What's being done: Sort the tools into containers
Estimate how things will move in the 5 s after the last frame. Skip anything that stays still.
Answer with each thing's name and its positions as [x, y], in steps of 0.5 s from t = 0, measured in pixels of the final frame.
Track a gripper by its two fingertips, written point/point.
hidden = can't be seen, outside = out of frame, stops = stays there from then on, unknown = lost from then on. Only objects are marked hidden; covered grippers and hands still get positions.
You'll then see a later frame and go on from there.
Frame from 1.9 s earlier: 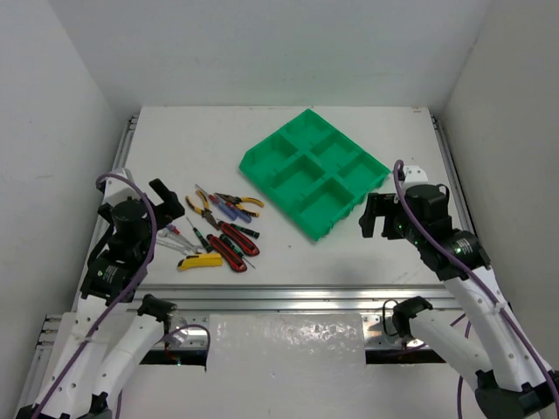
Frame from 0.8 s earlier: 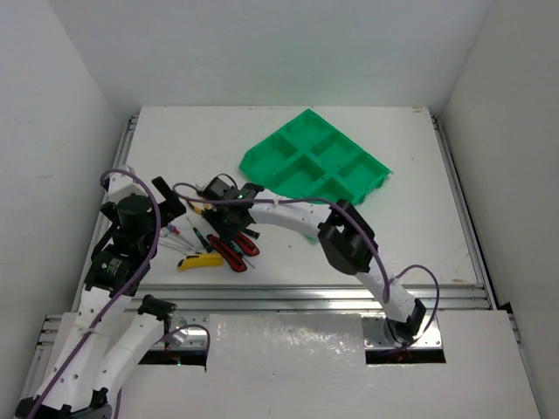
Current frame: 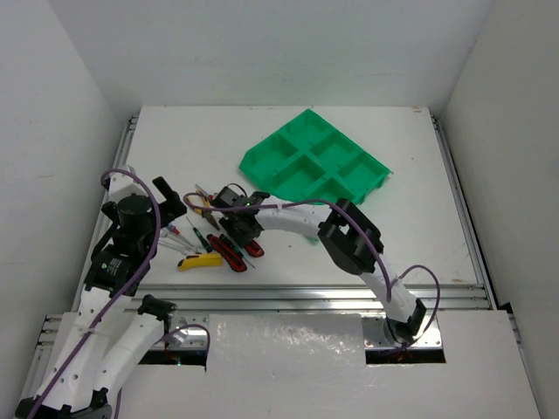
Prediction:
red and black utility knife: [245, 238] [254, 224] [345, 169] [356, 173] [360, 175] stops
red and black utility knife: [227, 253] [227, 253] [227, 253] [227, 253] [227, 253] [227, 253] [227, 253] [228, 253] [230, 254] [236, 248] [335, 177]
small black and green screwdriver: [236, 250] [236, 250] [236, 250] [236, 250] [236, 250] [236, 250] [236, 249] [238, 248] [240, 244] [244, 242] [245, 242]
robot's left gripper: [144, 209]/[175, 194] [144, 209]/[176, 194] [145, 209]/[176, 194] [147, 209]/[178, 194] [147, 209]/[178, 194] [114, 222]/[142, 198] [103, 225]/[129, 198] [105, 224]/[131, 198] [106, 222]/[132, 196] [107, 221]/[133, 196] [111, 219]/[138, 194]
robot's right gripper: [243, 243]/[249, 238] [250, 226]/[257, 220] [343, 163]/[351, 164] [356, 165]/[368, 168] [325, 160]/[348, 160] [231, 249]/[243, 238] [226, 260]/[236, 251] [226, 259]/[232, 253] [225, 260]/[233, 252] [236, 251]/[242, 245] [359, 150]/[367, 151]

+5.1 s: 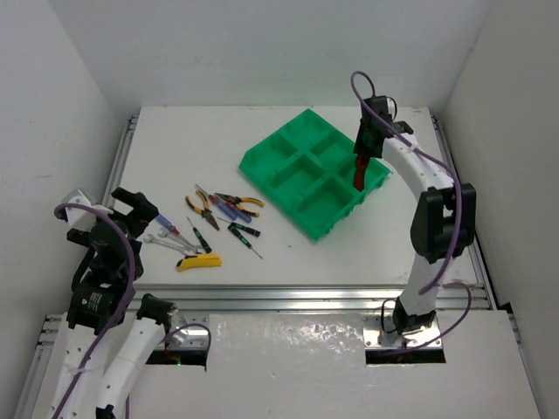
red and black utility knife: [362, 158] [358, 168] stops
small black and green screwdriver: [245, 242] [245, 242] [245, 242] [244, 242] [250, 234] [306, 165] [331, 146] [332, 153] stops
robot's right gripper: [361, 151]/[369, 152] [353, 158]/[375, 163] [258, 210]/[265, 205] [239, 234]/[245, 228] [237, 243]/[237, 242] [285, 166]/[286, 165] [329, 143]/[342, 146] [267, 180]/[274, 176] [244, 231]/[249, 225] [247, 231]/[249, 228] [253, 239]/[254, 238]

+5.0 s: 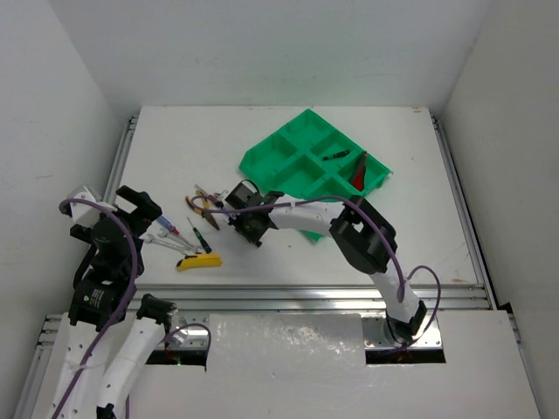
small black and green screwdriver: [245, 233] [324, 148] [328, 134] hidden [337, 161] stops
small black and green screwdriver: [200, 236] [200, 236] [200, 236] [200, 236] [200, 236] [200, 236] [200, 236] [198, 237] [214, 241] [316, 143] [329, 151]
robot's right gripper: [250, 238]/[251, 237] [317, 157]/[319, 157] [324, 145]/[333, 146] [260, 172]/[275, 167] [204, 232]/[214, 224] [208, 236]/[217, 229] [203, 242]/[211, 235] [200, 244]/[207, 239] [218, 246]/[219, 245] [305, 146]/[307, 146] [329, 151]/[343, 152]

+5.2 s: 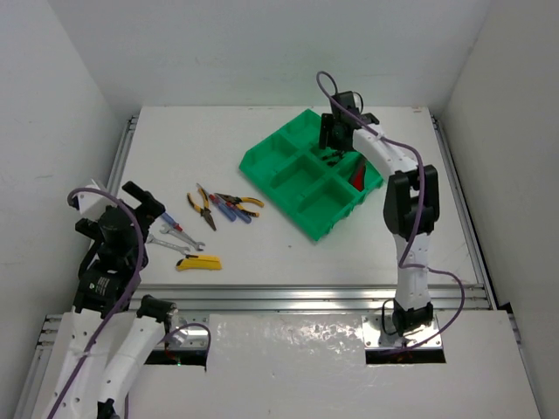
blue and red screwdriver: [177, 227] [177, 227] [177, 227] [179, 224] [183, 210] [215, 184] [264, 172] [294, 161] [316, 115] [314, 122] [312, 127]
robot's left gripper: [119, 216]/[147, 193] [145, 218]/[171, 195] [157, 229]/[167, 217] [167, 221]/[171, 215] [169, 210]/[172, 207] [214, 172]/[218, 170] [275, 162]/[278, 162] [270, 166]/[291, 160] [191, 165]/[221, 150] [173, 192]/[207, 181] [174, 196]/[208, 186]
robot's right gripper: [325, 146]/[344, 147] [285, 181]/[308, 175] [287, 232]/[307, 225] [285, 230]/[303, 223] [280, 230]/[298, 223] [288, 214]/[307, 210] [271, 198]/[284, 196] [275, 185]/[277, 185] [307, 111]/[310, 112] [303, 128]/[305, 130] [296, 126]/[306, 134]

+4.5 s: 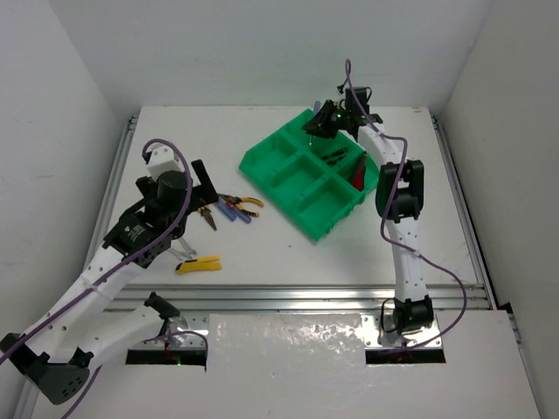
blue and red screwdriver: [314, 121] [312, 127] [309, 133] stops
blue and red screwdriver: [218, 203] [218, 203] [218, 203] [218, 203] [217, 204] [218, 205] [236, 201] [267, 194] [280, 184] [299, 141] [311, 121]
robot's left gripper: [173, 192]/[207, 181] [175, 196]/[208, 186] [211, 193]/[236, 181] [220, 200]/[228, 194] [218, 208]/[223, 204] [221, 212]/[224, 210] [243, 200]/[246, 198] [270, 205]/[273, 205] [245, 199]/[270, 192] [219, 215]/[246, 207] [220, 223]/[247, 215]
robot's right gripper: [303, 128]/[305, 130] [296, 126]/[306, 134] [298, 127]/[319, 131] [312, 201]/[334, 200] [310, 200]/[331, 198] [303, 203]/[324, 200] [279, 196]/[295, 199] [257, 176]/[268, 180] [274, 165]/[275, 165] [308, 101]/[309, 101] [297, 101]/[315, 103]

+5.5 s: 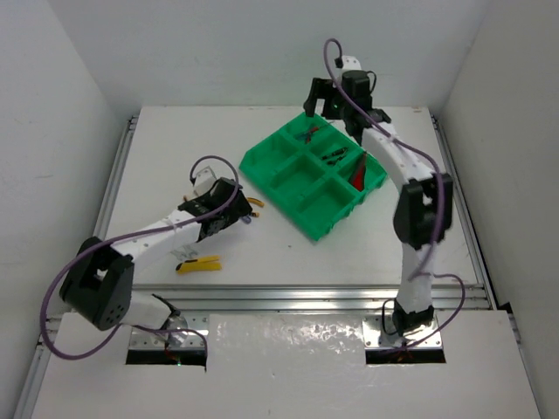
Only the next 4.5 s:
blue and red screwdriver: [231, 207] [231, 207] [230, 207] [230, 207] [229, 207] [230, 207] [246, 203] [255, 201] [294, 144] [313, 118]
robot's left gripper: [221, 221]/[244, 206] [233, 213]/[246, 203] [233, 216]/[240, 210] [227, 213]/[242, 202] [222, 211]/[232, 204] [230, 206]/[231, 206] [246, 201]/[248, 200] [259, 201]/[261, 201] [225, 191]/[250, 181] [198, 207]/[226, 205]
robot's right gripper: [305, 104]/[332, 105] [304, 174]/[330, 172] [300, 183]/[326, 180] [298, 187]/[324, 184] [294, 191]/[320, 187] [290, 196]/[315, 191] [263, 189]/[283, 191] [251, 188]/[252, 188] [286, 142]/[287, 143] [319, 93]/[319, 93]

